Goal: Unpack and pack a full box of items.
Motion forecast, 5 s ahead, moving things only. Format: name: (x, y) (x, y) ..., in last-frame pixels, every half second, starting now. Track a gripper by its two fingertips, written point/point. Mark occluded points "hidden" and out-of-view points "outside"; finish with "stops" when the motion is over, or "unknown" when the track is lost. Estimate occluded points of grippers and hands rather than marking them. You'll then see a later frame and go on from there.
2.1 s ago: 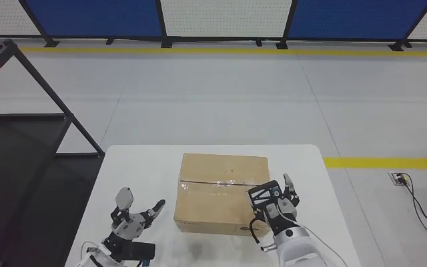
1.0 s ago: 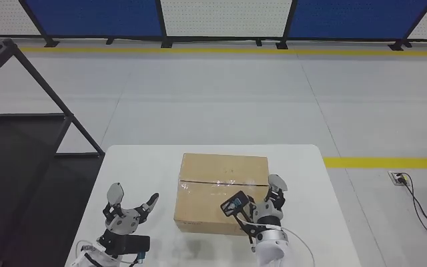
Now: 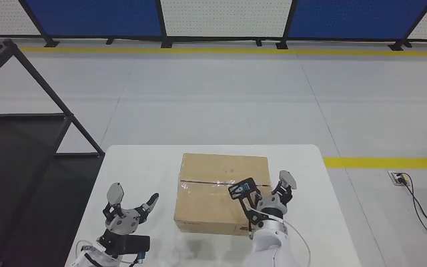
robot's left gripper: (114, 185)/(159, 196) (114, 185)/(159, 196) (105, 185)/(151, 192) (92, 184)/(141, 190) (116, 173)/(136, 176) (136, 178)/(137, 179) (145, 180)/(146, 180) (145, 178)/(145, 178) (145, 176)/(146, 176) (145, 175)/(145, 175) (144, 171)/(144, 172)
robot's right gripper: (253, 189)/(291, 172) (270, 188)/(315, 178) (255, 189)/(297, 174) (254, 187)/(297, 174) (249, 181)/(270, 174) (242, 181)/(243, 181) (234, 181)/(234, 181) (247, 181)/(247, 181) (259, 182)/(259, 182) (271, 182)/(271, 182) (272, 180)/(272, 180)

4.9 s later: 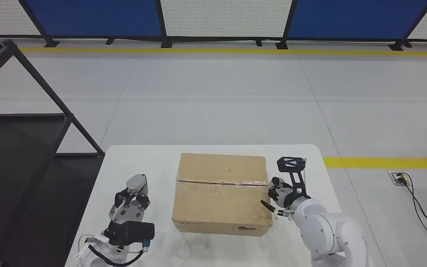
robot's left gripper: (144, 174)/(144, 174) (180, 162)/(180, 162) (206, 176)/(206, 177) (210, 177)/(210, 177) (199, 178)/(199, 178) (155, 164)/(155, 164) (77, 180)/(98, 182) (46, 189)/(108, 189) (40, 188)/(102, 185) stops
robot's right gripper: (269, 182)/(270, 182) (276, 179)/(276, 179) (276, 181)/(276, 181) (275, 182)/(275, 182) (272, 181)/(273, 181) (258, 182)/(259, 182) (210, 181)/(210, 181) (198, 186)/(199, 186) (177, 180)/(177, 180) (183, 181)/(183, 181) (199, 181)/(200, 181)

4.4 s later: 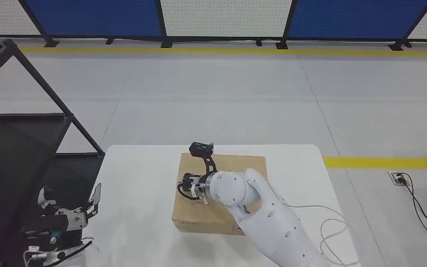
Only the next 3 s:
robot's right gripper: (181, 181)/(181, 181) (195, 181)/(196, 181) (215, 181)/(215, 181) (238, 178)/(238, 178) (268, 178)/(268, 178) (293, 180)/(296, 186) (293, 175)/(304, 197)

